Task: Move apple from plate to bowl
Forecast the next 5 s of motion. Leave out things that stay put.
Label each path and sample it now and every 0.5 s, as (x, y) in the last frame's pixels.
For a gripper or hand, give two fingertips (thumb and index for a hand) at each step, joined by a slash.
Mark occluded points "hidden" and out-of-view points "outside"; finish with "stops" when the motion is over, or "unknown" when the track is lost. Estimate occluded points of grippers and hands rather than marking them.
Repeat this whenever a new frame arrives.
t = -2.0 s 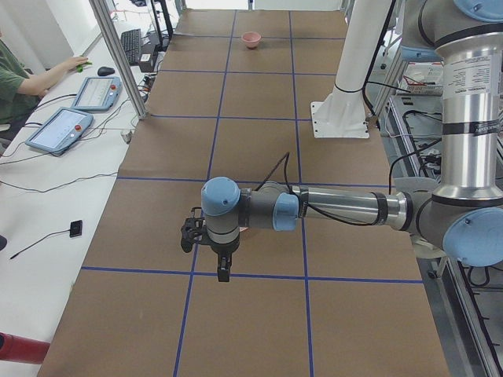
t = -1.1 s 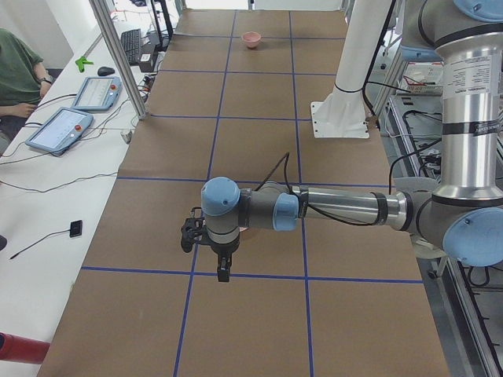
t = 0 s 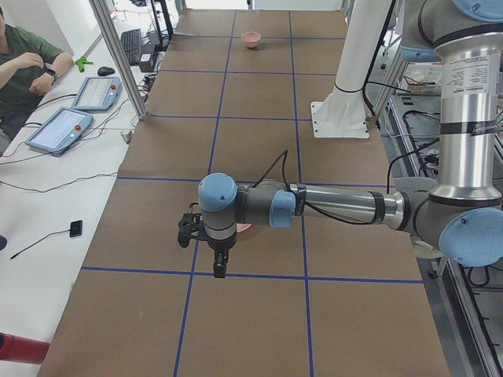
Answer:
small pink bowl: (251, 39) (251, 39) (251, 39) (251, 39) (251, 39) (251, 39) (248, 37) (244, 33) (240, 30) (236, 31) (232, 34)
hand on the left: (39, 63)/(43, 64) (46, 57)/(51, 55) (41, 51)/(45, 47) (36, 46)/(38, 40) (39, 47)/(41, 42) (41, 48)/(44, 44) (43, 49)/(47, 45) (45, 50)/(48, 46) stops
robot's left gripper: (221, 273)/(225, 245) (215, 267)/(220, 240) (213, 264)/(219, 237) (213, 265)/(220, 239) (212, 264)/(219, 238) (211, 262)/(218, 236) (211, 262)/(218, 236) (211, 262)/(218, 236) (213, 256)/(217, 230) (219, 236)/(220, 213) (225, 210)/(223, 190)
robot's right gripper: (248, 6)/(250, 0) (248, 10)/(248, 4) (246, 18)/(246, 13) (250, 28)/(248, 23) (252, 33)/(251, 28) (253, 37)/(251, 32) (251, 38)/(250, 37) (249, 37)/(249, 37) (240, 28)/(240, 28) (232, 26)/(232, 26) (229, 32)/(230, 32)

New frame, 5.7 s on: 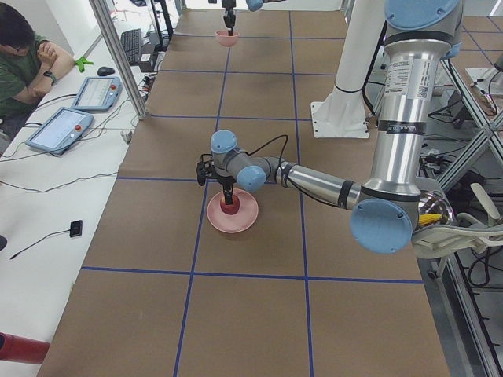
red apple: (229, 204) (229, 204) (229, 204) (229, 204) (229, 204) (229, 204) (230, 203) (230, 194) (229, 183) (226, 177) (224, 168)
small pink bowl: (227, 38) (227, 37) (228, 37) (228, 37) (228, 38) (229, 40) (231, 54) (232, 75) (232, 96) (228, 104) (226, 108)
hand on the left: (48, 51)/(49, 46) (46, 60)/(49, 57) (45, 69)/(48, 69) (43, 78)/(48, 80) (43, 79)/(48, 82) (42, 79)/(47, 82) (42, 79)/(47, 82) outside outside outside outside
robot's left gripper: (229, 204)/(228, 185) (229, 205)/(229, 186) (230, 209)/(230, 190) (230, 212)/(230, 193) (228, 213)/(228, 195) (230, 215)/(230, 196) (232, 212)/(233, 196) (231, 202)/(232, 186) (230, 192)/(231, 176) (227, 184)/(227, 168) (226, 182)/(227, 167)
robot's right gripper: (230, 37)/(230, 37) (230, 37)/(231, 37) (230, 36)/(231, 36) (231, 36)/(231, 36) (231, 36)/(231, 36) (232, 44)/(232, 44) (235, 56)/(235, 56) (239, 74)/(239, 74) (233, 93)/(233, 92) (228, 100)/(228, 100) (228, 105)/(228, 105)

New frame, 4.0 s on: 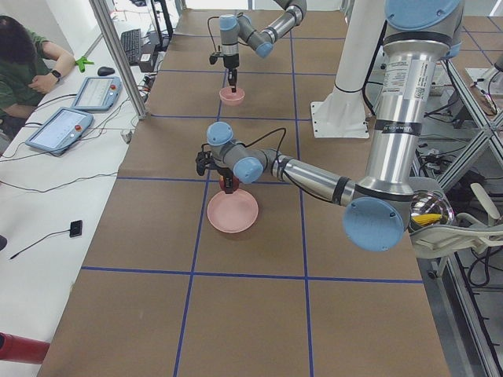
red apple: (229, 183) (226, 177) (224, 168) (222, 154) (220, 140) (221, 123) (225, 104) (226, 104) (226, 110) stops
small pink bowl: (232, 96) (229, 103) (226, 108) hidden hidden hidden (226, 113) stops
hand on the right: (34, 79)/(28, 86) outside outside outside outside (29, 35)/(23, 23) (35, 38)/(34, 28) (37, 30)/(34, 30) (37, 20)/(32, 30) (38, 16)/(33, 24) (37, 14)/(31, 22)
robot's left gripper: (230, 193)/(231, 176) (227, 184)/(228, 168) (226, 182)/(227, 167) (226, 182)/(227, 166) (220, 154)/(220, 139) (227, 117)/(224, 104) (229, 106)/(226, 95) (230, 111)/(227, 101) (230, 115)/(227, 105) (228, 114)/(225, 102) (225, 119)/(226, 106)
robot's right gripper: (234, 92)/(234, 92) (228, 100)/(228, 100) (228, 105)/(228, 104) (227, 107)/(227, 104) (219, 98)/(222, 90) (218, 79)/(221, 71) (218, 64)/(221, 56) (219, 57)/(221, 48) (221, 55)/(222, 47) (220, 51)/(221, 42) (226, 34)/(225, 25)

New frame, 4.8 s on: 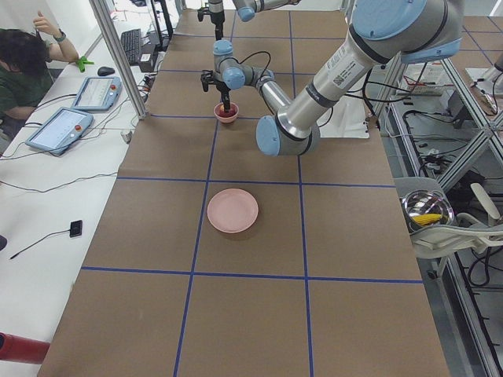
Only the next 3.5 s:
hand on the right: (39, 13)/(34, 20) (33, 16)/(26, 24) (27, 20)/(19, 27) (21, 23)/(12, 30) (19, 21)/(11, 21) (20, 17)/(10, 15) (21, 13)/(10, 14) (23, 9)/(9, 14)
robot's left gripper: (225, 114)/(224, 101) (221, 135)/(225, 121) (212, 170)/(218, 153) (209, 217)/(216, 196) (219, 251)/(224, 227) (222, 266)/(227, 240) (222, 278)/(228, 250) (220, 283)/(227, 255)
robot's right gripper: (222, 40)/(222, 31) (234, 23)/(233, 15) (241, 11)/(241, 5) (242, 9)/(242, 2) stops

